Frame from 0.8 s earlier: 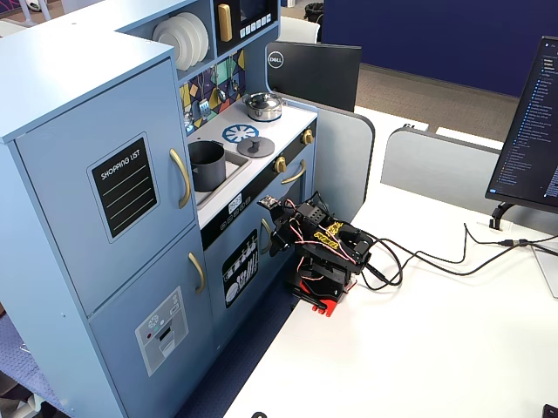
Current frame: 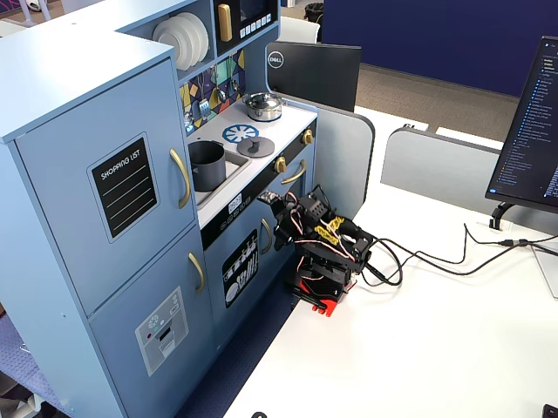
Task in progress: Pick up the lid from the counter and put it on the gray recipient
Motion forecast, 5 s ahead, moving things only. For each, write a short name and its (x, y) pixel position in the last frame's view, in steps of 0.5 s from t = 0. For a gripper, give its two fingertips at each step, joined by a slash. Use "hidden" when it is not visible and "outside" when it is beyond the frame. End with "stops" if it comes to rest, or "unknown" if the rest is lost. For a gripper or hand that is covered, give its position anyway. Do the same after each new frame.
gray pot lid: (255, 147) (255, 147) (255, 147) (255, 147) (255, 147) (255, 147) (253, 144) (240, 136) (216, 129) (205, 145) (204, 146)
black robot gripper: (276, 250)/(278, 249) (269, 195)/(277, 193) (262, 150)/(274, 147) (253, 146)/(265, 142) (251, 145)/(261, 141) (250, 144)/(258, 141) (248, 141)/(253, 137) (236, 133)/(241, 129) (212, 125)/(217, 122) (198, 141)/(202, 138) (197, 143)/(201, 139)

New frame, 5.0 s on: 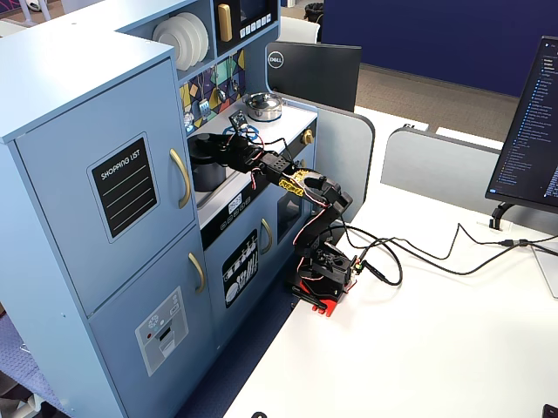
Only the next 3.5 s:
black robot gripper: (197, 143)/(201, 139) (196, 149)/(201, 145) (194, 152)/(204, 143) (228, 171)/(234, 165) (247, 206)/(250, 202) (255, 247)/(258, 246) (271, 256)/(274, 256) (271, 254)/(274, 254)

